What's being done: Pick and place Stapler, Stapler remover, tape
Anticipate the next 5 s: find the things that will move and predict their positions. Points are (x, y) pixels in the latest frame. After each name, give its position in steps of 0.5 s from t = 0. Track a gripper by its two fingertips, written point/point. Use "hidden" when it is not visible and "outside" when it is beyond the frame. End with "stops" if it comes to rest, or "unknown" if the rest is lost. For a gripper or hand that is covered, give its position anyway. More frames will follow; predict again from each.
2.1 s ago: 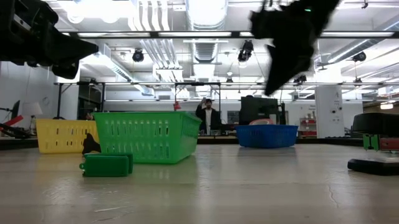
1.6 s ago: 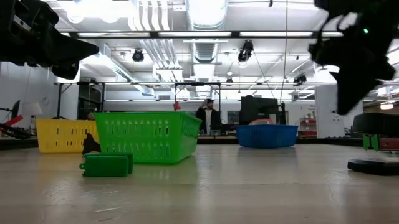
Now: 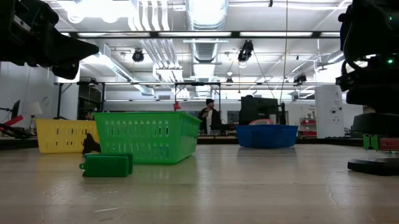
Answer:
small teal stapler: hidden hidden (362, 141) (322, 123) (280, 95) (242, 67) (205, 61) (169, 82) (150, 112) (155, 141) (157, 147)
robot's right gripper: (393, 139)/(395, 138) (394, 142)/(395, 142) (369, 133)/(369, 133) (327, 114)/(327, 114) (286, 94)/(286, 94) (250, 56)/(250, 56) (211, 50)/(211, 50) (174, 69)/(174, 69) (158, 103)/(158, 103) (168, 133)/(168, 133) (168, 133)/(168, 133)

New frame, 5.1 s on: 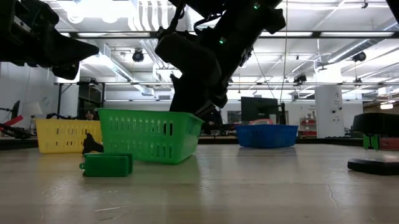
large black stapler: (383, 144) (383, 144) (383, 144) (383, 144) (383, 144) (383, 144) (382, 144) (374, 134) (337, 82) (250, 31) (205, 29)
robot's right gripper: (168, 133)/(168, 133) (163, 110)/(167, 111) (200, 68)/(199, 72) (305, 82)/(285, 84) outside/(370, 97) outside outside outside (380, 102)/(357, 104) (278, 46)/(270, 52) (217, 42)/(216, 47)

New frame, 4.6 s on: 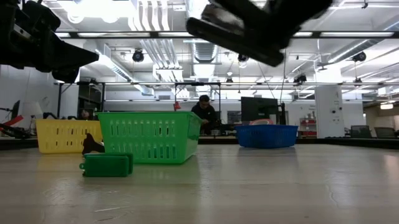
large black stapler: (236, 30) (197, 29) (183, 22) (179, 15) (180, 16) (181, 16) (181, 16) (187, 27) (194, 42) (189, 46) (189, 46)
robot's left gripper: (93, 61)/(93, 60) (95, 43)/(94, 42) (103, 41)/(99, 33) (132, 30)/(127, 14) (155, 18)/(155, 3) (162, 20)/(163, 8) (162, 15)/(162, 12) (159, 17)/(159, 11) (158, 9)/outside (181, 25)/(183, 10) (189, 37)/(191, 24)
robot's right gripper: (260, 46)/(255, 52) (213, 43)/(213, 49) (195, 36)/(196, 42) (187, 29)/(189, 36) (187, 31)/(190, 37) (188, 33)/(190, 39) (189, 35)/(192, 42) (193, 39)/(195, 46) (206, 63)/(207, 68) (202, 65)/(203, 69) (202, 64)/(203, 69)

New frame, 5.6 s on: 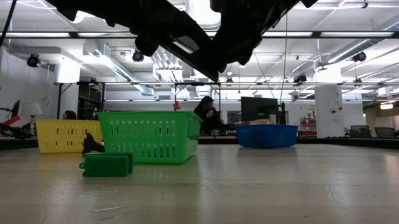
large black stapler: (188, 47) (160, 58) (132, 70) (105, 78) (80, 80) (75, 100) (73, 114) (72, 128) (72, 141) stops
robot's left gripper: (189, 30)/(189, 23) (178, 32)/(179, 25) (137, 59)/(140, 54) (107, 63)/(107, 59) (84, 65)/(85, 61) (78, 91)/(81, 89) (77, 102)/(83, 101) (79, 109)/(86, 106) (86, 103)/(94, 95) (96, 88)/(99, 77) (77, 84)/(66, 68)
robot's right gripper: (202, 64)/(203, 69) (218, 79)/(219, 85) (238, 95)/(237, 100) (240, 94)/(238, 99) (239, 93)/(237, 98) (242, 100)/(240, 105) (238, 98)/(237, 103) (237, 97)/(236, 103) (237, 97)/(236, 103) (237, 97)/(236, 103) (243, 101)/(240, 106)

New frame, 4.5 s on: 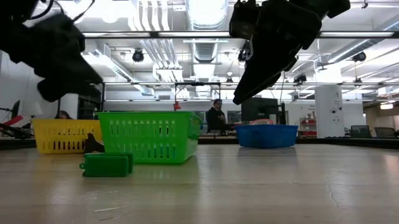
small yellow stapler: hidden hidden hidden hidden hidden hidden (2, 146) (59, 106) (99, 85) (82, 116) hidden
robot's left gripper: (96, 88)/(99, 77) (77, 84)/(66, 68) (21, 90)/(1, 62) outside outside outside outside (57, 95)/(57, 95) (114, 71)/(114, 71) (96, 108)/(97, 108) (94, 111)/(104, 111)
robot's right gripper: (237, 97)/(236, 103) (243, 101)/(240, 106) (244, 102)/(241, 107) (263, 119)/(255, 121) (274, 126)/(263, 126) (274, 130)/(262, 129) (275, 131)/(263, 130) (275, 131)/(263, 130) (276, 131)/(264, 130) (282, 133)/(269, 132) (282, 134)/(268, 132)

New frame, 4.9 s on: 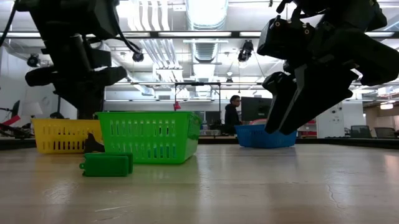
small dark green stapler: (107, 165) (107, 165) (107, 165) (107, 165) (107, 165) (111, 164) (117, 162) (115, 125) (113, 88) (108, 61) (83, 105)
robot's left gripper: (92, 111)/(100, 111) (134, 82)/(141, 73) (126, 50)/(119, 26) (117, 107)/(106, 96) (107, 134)/(97, 133) (111, 158)/(105, 163) (114, 155)/(112, 156) (129, 102)/(129, 98) (130, 51)/(132, 47) (106, 59)/(110, 56) (81, 99)/(85, 98)
robot's right gripper: (282, 133)/(268, 132) (287, 139)/(273, 137) (288, 140)/(273, 137) (288, 141)/(274, 138) (287, 140)/(272, 138) (286, 139)/(271, 137) (288, 141)/(274, 139) (292, 113)/(275, 113) (320, 38)/(298, 50) (338, 40)/(317, 51) (365, 20)/(334, 34)

